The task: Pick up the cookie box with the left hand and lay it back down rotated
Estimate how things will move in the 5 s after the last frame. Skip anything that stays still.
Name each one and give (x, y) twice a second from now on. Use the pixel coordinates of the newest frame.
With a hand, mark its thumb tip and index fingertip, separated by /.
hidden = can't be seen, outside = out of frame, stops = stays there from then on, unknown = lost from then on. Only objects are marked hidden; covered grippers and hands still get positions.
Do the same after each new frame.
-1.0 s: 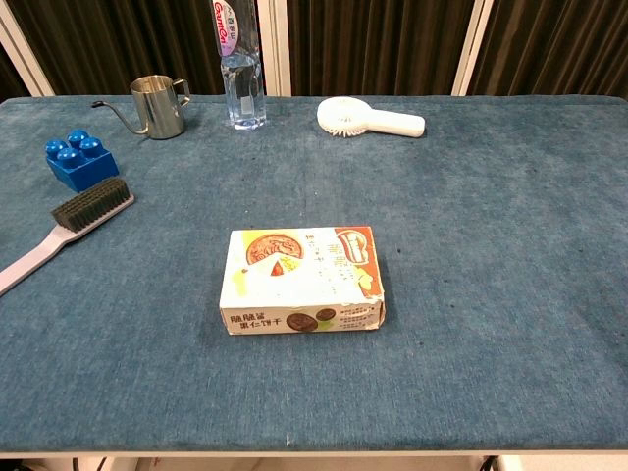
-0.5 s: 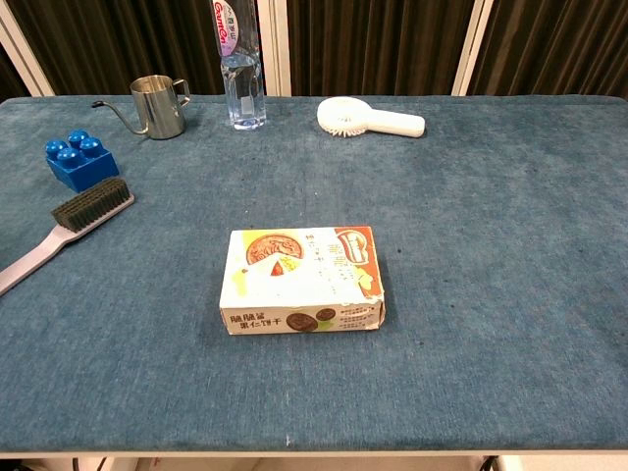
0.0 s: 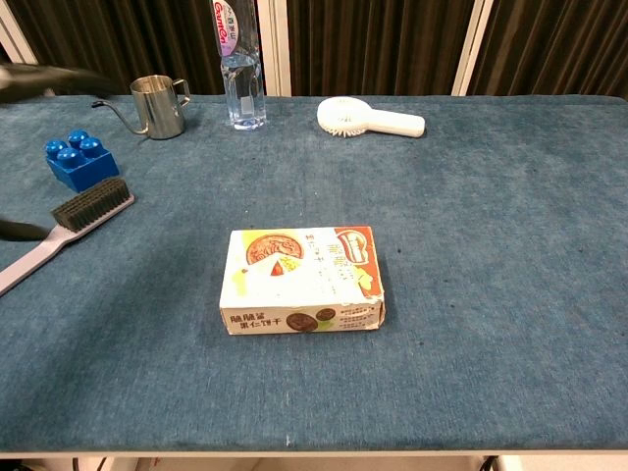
cookie box: (302, 280) (302, 280) (302, 280) (302, 279) (303, 276) (321, 254) (354, 180) (344, 138) (310, 163) (280, 168) (258, 168)
left robot hand: (49, 234)/(118, 88) (222, 272)/(291, 151) (324, 327)/(377, 213) (336, 323)/(372, 218) (341, 325)/(372, 219) (354, 296)/(389, 204) (391, 201)/(408, 106) (364, 124)/(354, 49) (326, 160)/(321, 82) (287, 168)/(290, 89) (254, 183)/(264, 83)

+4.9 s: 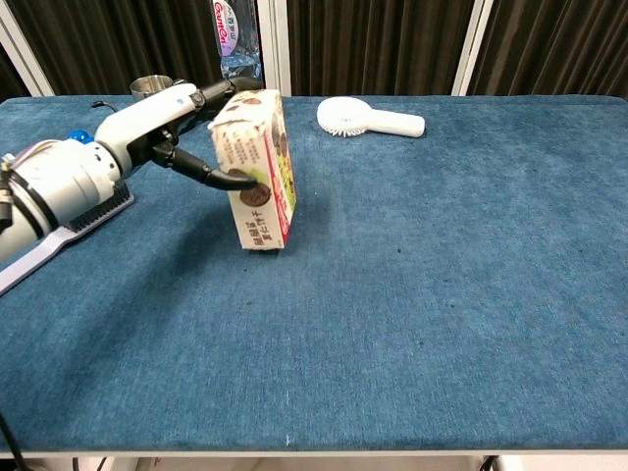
cookie box: (256, 167) (266, 174) (256, 174) (259, 174) (256, 173) (287, 147) (324, 141) (321, 184) (325, 200) stops
left robot hand: (256, 183)/(263, 85) (247, 187)/(266, 76) (228, 178)/(276, 59) (247, 192)/(304, 90) (251, 191)/(292, 116) (281, 153)/(301, 85) (307, 147)/(309, 81) (298, 203)/(306, 125) (283, 221)/(291, 124) outside outside

